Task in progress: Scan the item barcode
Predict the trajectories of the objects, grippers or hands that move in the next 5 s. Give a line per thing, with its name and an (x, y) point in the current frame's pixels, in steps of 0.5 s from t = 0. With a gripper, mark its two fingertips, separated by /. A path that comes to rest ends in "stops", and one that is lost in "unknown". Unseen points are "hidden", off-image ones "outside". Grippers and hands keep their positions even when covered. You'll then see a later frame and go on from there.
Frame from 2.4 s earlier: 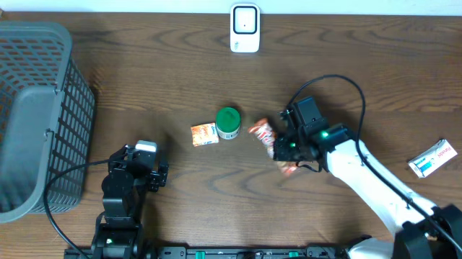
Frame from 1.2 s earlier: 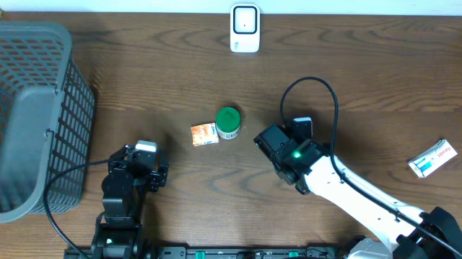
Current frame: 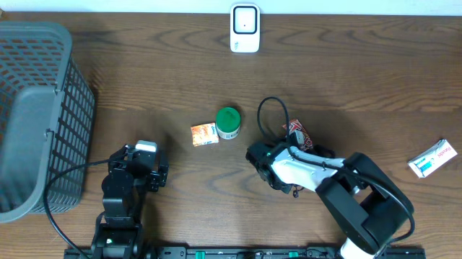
red snack bar: (306, 147) (305, 147) (260, 153) (261, 150) (275, 145) (285, 142) (284, 143) (280, 148) stops
robot's right gripper: (314, 167)/(333, 155) (321, 166)/(322, 166) (276, 171)/(276, 171) (270, 163)/(270, 163) (287, 164)/(294, 166) (277, 143)/(300, 143) (278, 142)/(296, 140) (273, 149)/(283, 148) (272, 157)/(284, 159) (272, 155)/(283, 159) (280, 156)/(280, 156)

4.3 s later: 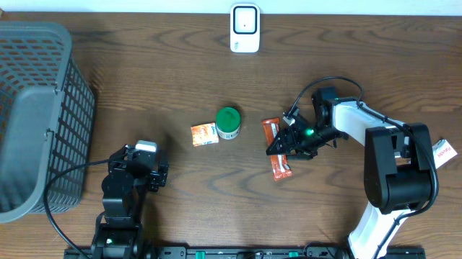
red snack bar: (276, 149) (277, 147) (295, 140) (288, 133) (286, 128) hidden hidden hidden hidden (289, 21) hidden
robot's right gripper: (269, 154)/(283, 159) (280, 158)/(280, 158) (296, 146)/(296, 146) (293, 151)/(293, 151) (279, 110)/(279, 110) (268, 42)/(268, 42) (271, 29)/(271, 29) (269, 15)/(269, 15) (270, 38)/(270, 38) (279, 31)/(279, 31) (394, 66)/(394, 66)

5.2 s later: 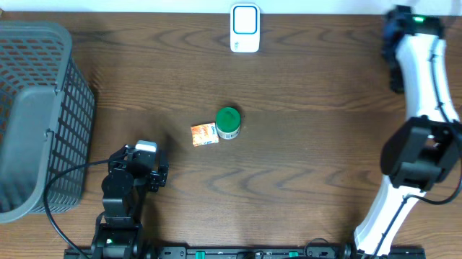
robot's right gripper: (431, 96)/(431, 96) outside (416, 117)/(449, 134) (269, 77)/(304, 84) (221, 101)/(255, 102) (290, 120)/(290, 120) (349, 136)/(349, 136) (396, 165)/(396, 165) (438, 205)/(438, 205) (455, 219)/(455, 219) (454, 217)/(454, 217)

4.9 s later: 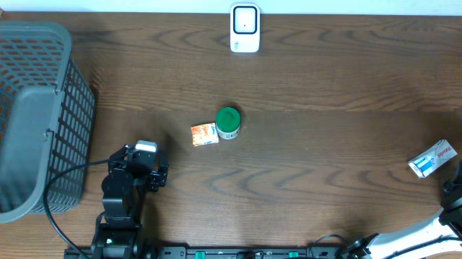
red snack bar: hidden (450, 167) (432, 154) (427, 148) stops
white jar with green lid: (228, 123) (228, 123) (228, 123) (228, 123) (228, 123) (228, 123) (228, 123) (228, 123) (229, 124) (234, 127) (245, 117)
white Panadol box: (432, 158) (431, 157) (414, 149) (408, 146) stops
robot's right gripper: (455, 220)/(455, 220) (458, 182)/(458, 182) (426, 145)/(431, 155) (409, 81)/(436, 108) (254, 86)/(286, 93) (219, 70)/(255, 75) (206, 101)/(241, 103) (209, 119)/(240, 121) (218, 130)/(240, 131) (222, 133)/(243, 134) (237, 121)/(259, 122)

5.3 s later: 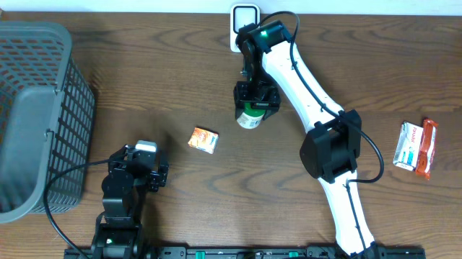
white jar with green lid: (252, 113) (249, 107) hidden hidden hidden (244, 10) (245, 14) hidden (435, 105) (451, 149) (455, 164)
robot's right gripper: (238, 118)/(260, 119) (236, 109)/(257, 109) (231, 52)/(251, 51) (236, 19)/(256, 18) (234, 6)/(254, 5) (233, 17)/(253, 15) (233, 32)/(253, 27) (306, 31)/(333, 29) (411, 83)/(435, 92) (440, 144)/(458, 161) (455, 157)/outside

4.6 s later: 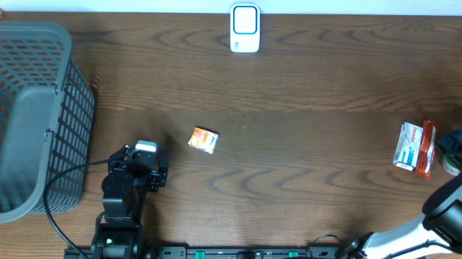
white jar with green lid: (455, 160) (455, 165) (453, 163) (449, 142) stops
small orange packet: (204, 140) (204, 140) (204, 140) (204, 140) (204, 140) (204, 140) (203, 141) (203, 141) (202, 142) (219, 133) (241, 121)
robot's right gripper: (446, 152)/outside (453, 154)/outside (438, 136)/(455, 168) (360, 68)/(389, 90) (241, 90)/(272, 103) (200, 102)/(233, 113) (192, 127)/(225, 134) (189, 137)/(221, 143) (190, 144)/(212, 147) (214, 143)/(235, 146) (231, 124)/(252, 129)

